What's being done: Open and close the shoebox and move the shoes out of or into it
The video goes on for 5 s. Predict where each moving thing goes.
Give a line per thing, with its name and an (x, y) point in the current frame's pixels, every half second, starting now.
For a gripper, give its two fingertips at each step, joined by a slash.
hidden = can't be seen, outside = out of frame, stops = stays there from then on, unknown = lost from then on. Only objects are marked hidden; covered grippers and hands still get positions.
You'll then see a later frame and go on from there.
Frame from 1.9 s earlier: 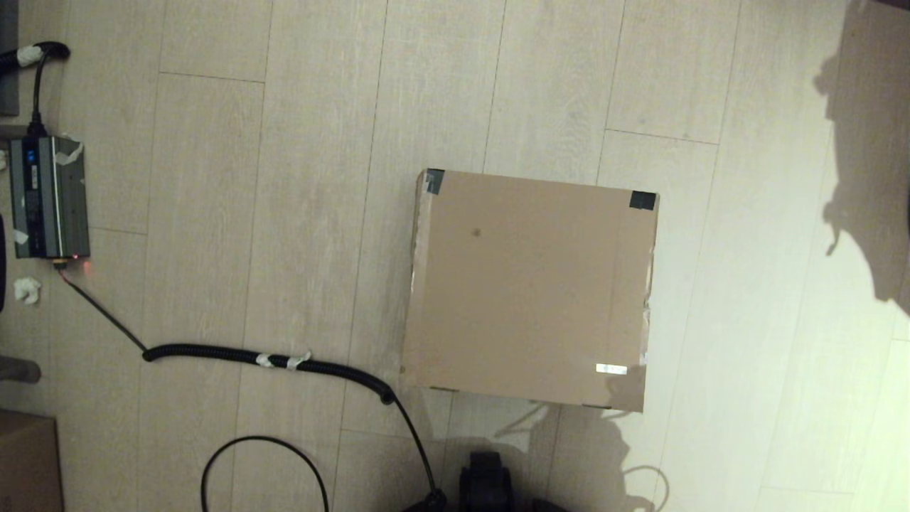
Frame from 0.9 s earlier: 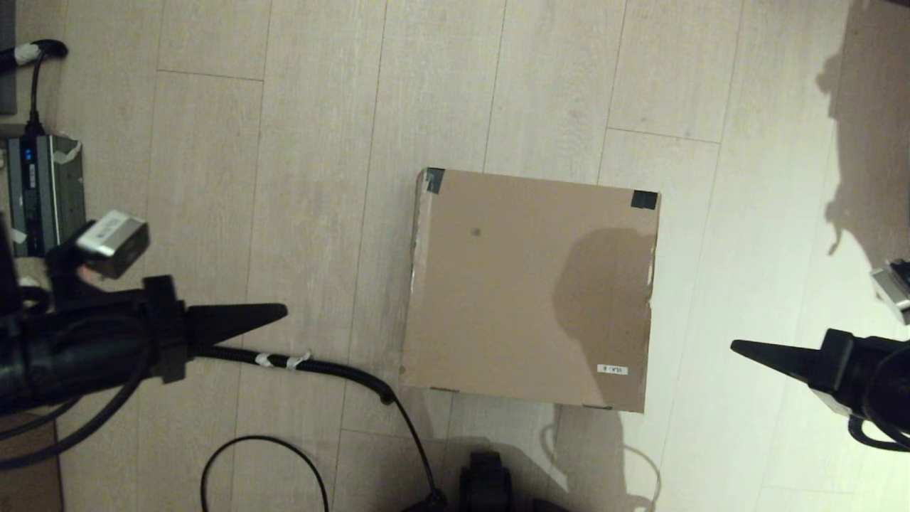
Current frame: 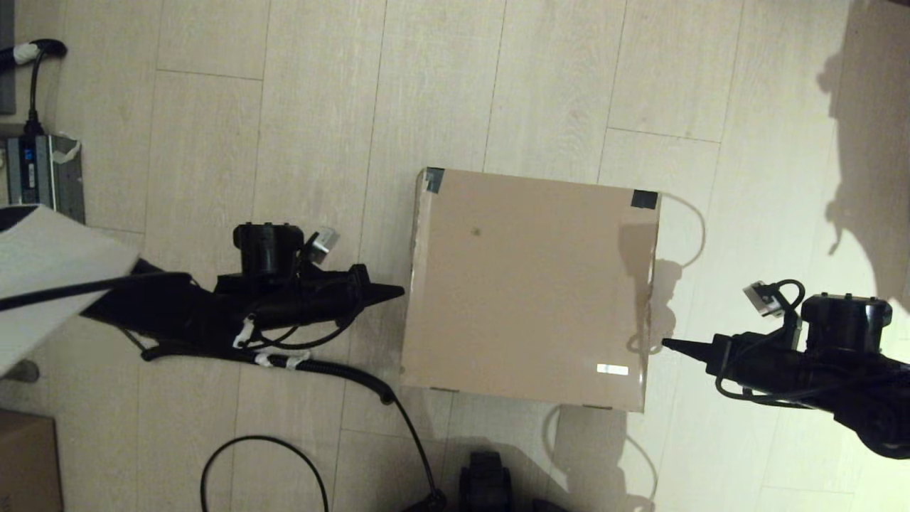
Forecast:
brown cardboard shoebox: (532, 289) (536, 291) (539, 295) (547, 303) (566, 294) (566, 247) (547, 168) (530, 182) stops
robot's left gripper: (398, 299)/(399, 298) (417, 304)/(418, 303) (414, 308)/(415, 307) (403, 304)/(404, 304) (396, 271)/(397, 270) (406, 218)/(407, 217) (416, 172)/(417, 171) (413, 190)/(414, 189) (369, 230)/(371, 230) (352, 233)/(353, 233) (336, 233)/(338, 233)
robot's right gripper: (666, 343)/(667, 343) (633, 356)/(634, 356) (640, 351)/(641, 351) (660, 347)/(660, 348) (689, 286)/(689, 287) (705, 207)/(705, 208) (734, 124)/(734, 126) (695, 200)/(696, 202) (597, 292)/(603, 290) (553, 326)/(591, 308) (529, 342)/(580, 319)

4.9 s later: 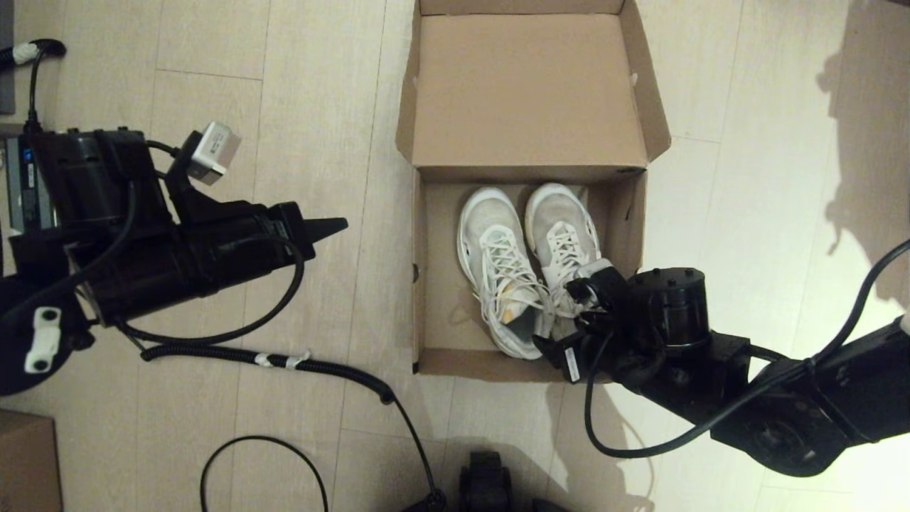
white sneaker, left foot: (503, 273) (503, 273) (503, 273) (557, 242) (611, 211) (686, 192) (762, 204) (731, 235) (712, 253) stops
white sneaker, right foot: (572, 270) (571, 270) (570, 269) (629, 247) (689, 225) (770, 210) (850, 219) (808, 252) (779, 276) stops
robot's left gripper: (339, 231)/(341, 231) (329, 236)/(331, 236) (315, 231)/(317, 230) (292, 216)/(293, 215) (285, 217)/(287, 217) (294, 266)/(296, 266) (284, 257)/(286, 257) (305, 263)/(307, 263) (328, 254)/(329, 253) (373, 210)/(374, 209) (396, 210)/(397, 210)
robot's right gripper: (532, 337)/(581, 314) (519, 332)/(573, 312) (520, 326)/(556, 314) (535, 304)/(549, 300) (577, 288)/(591, 286) (772, 219)/(790, 221) (825, 234)/(846, 236) (767, 258)/(813, 262) (732, 236)/(793, 240) (696, 192)/(698, 193) (658, 205)/(659, 205)

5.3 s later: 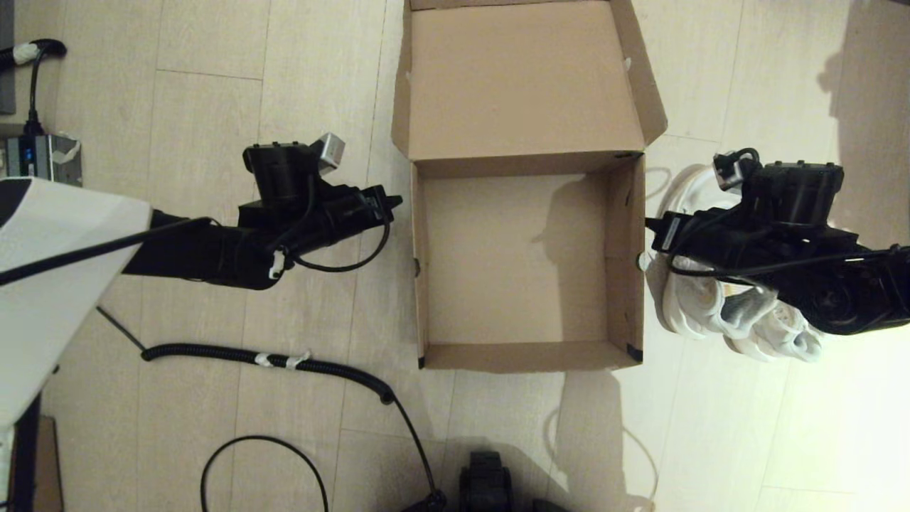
robot's left gripper: (400, 206)/(401, 206) (401, 204)/(403, 204) (402, 205)/(403, 205) (383, 162)/(384, 162) (370, 181)/(372, 180) (290, 231)/(292, 231) (264, 234)/(266, 234) (266, 239)/(268, 239) (267, 241)/(269, 241) (262, 245)/(264, 245) (255, 240)/(257, 240)
robot's right gripper: (646, 218)/(647, 219) (633, 257)/(635, 257) (669, 229)/(670, 229) (676, 177)/(678, 177) (751, 199)/(753, 199) (848, 306)/(850, 307) (813, 315)/(827, 317) (783, 310)/(836, 320) (745, 311)/(808, 324) (728, 312)/(792, 324) (741, 314)/(771, 319)

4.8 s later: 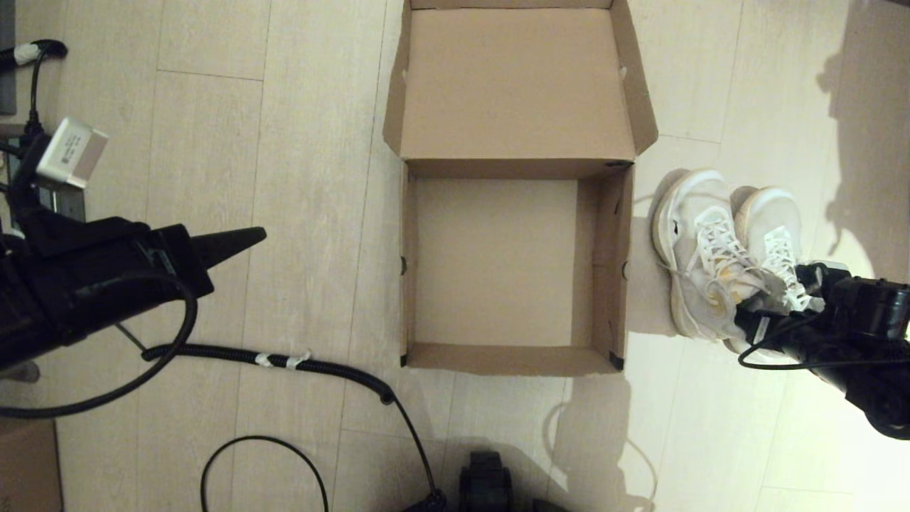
white sneaker, left foot: (707, 257) (736, 250) (766, 242) (769, 236) (670, 238) (573, 239) (509, 238) (499, 255) (491, 265) (485, 270) (485, 270)
white sneaker, right foot: (771, 276) (804, 271) (838, 266) (845, 261) (745, 260) (648, 258) (584, 246) (571, 257) (563, 260) stops
robot's left gripper: (256, 242)/(258, 242) (255, 242)/(257, 242) (243, 265)/(245, 265) (239, 314)/(241, 314) (255, 289)/(257, 289) (293, 272)/(295, 272) (305, 266)/(307, 266) (301, 266)/(303, 266) (297, 265)/(299, 264) (295, 268)/(297, 268) (294, 272)/(296, 272)
robot's right gripper: (735, 311)/(779, 319) (755, 315)/(770, 317) (807, 295)/(824, 298) (876, 290)/(889, 292) (765, 279)/(773, 278) (642, 282)/(653, 279) (570, 282)/(582, 279) (553, 291)/(566, 287) (551, 302)/(564, 297) (535, 318)/(576, 306) (529, 369)/(580, 347)

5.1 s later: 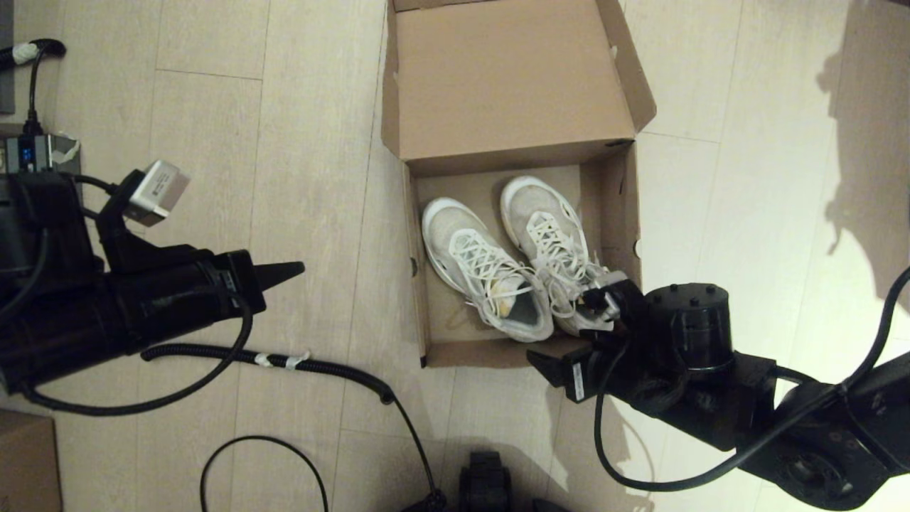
brown cardboard shoebox: (518, 172) (518, 172) (524, 187) (535, 203) stops
white sneaker, left foot: (485, 270) (485, 270) (483, 285) (482, 300) stops
white sneaker, right foot: (556, 260) (556, 260) (558, 278) (559, 302) stops
robot's left gripper: (293, 273)/(295, 273) (295, 274)/(296, 274) (298, 279)/(299, 279) (293, 274)/(295, 274) (301, 240)/(303, 239) (336, 198)/(338, 197) (370, 165)/(372, 164) (392, 167)/(392, 167) (417, 169)/(418, 168) (429, 168)/(429, 168) (442, 172)/(443, 171)
robot's right gripper: (526, 355)/(579, 334) (527, 332)/(584, 311) (516, 370)/(568, 346) (518, 400)/(573, 369) (556, 317)/(618, 296) (691, 207)/(695, 207) (713, 190)/(714, 190) (679, 175)/(679, 176) (653, 193)/(653, 194) (639, 190)/(639, 191) (639, 162)/(639, 164)

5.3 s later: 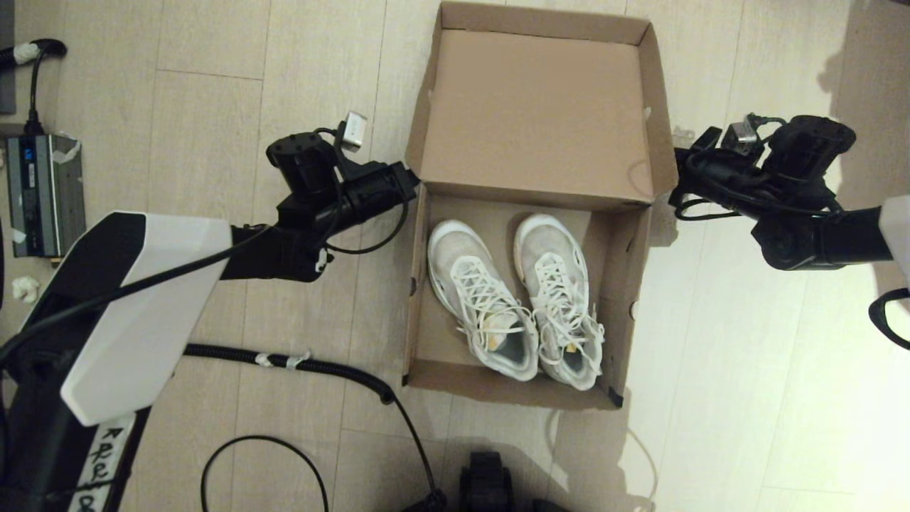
brown cardboard shoebox: (536, 203) (540, 189) (547, 180) (561, 176) (574, 174) (581, 176) (584, 188) (580, 209) (577, 254) (567, 294) (542, 303)
robot's left gripper: (443, 174)/(444, 173) (444, 175)/(445, 175) (445, 178)/(445, 178) (447, 181)/(448, 180) (443, 177)/(444, 176) (432, 157)/(432, 157) (406, 99)/(407, 99) (436, 7)/(437, 6) (488, 31)/(490, 29) (528, 86)/(530, 85) (539, 323)/(541, 325)
robot's right gripper: (642, 146)/(642, 148) (647, 129)/(646, 131) (650, 121)/(648, 123) (658, 107)/(656, 110) (691, 57)/(689, 61) (749, 4)/(746, 9) (807, 11)/(803, 17) outside outside outside outside

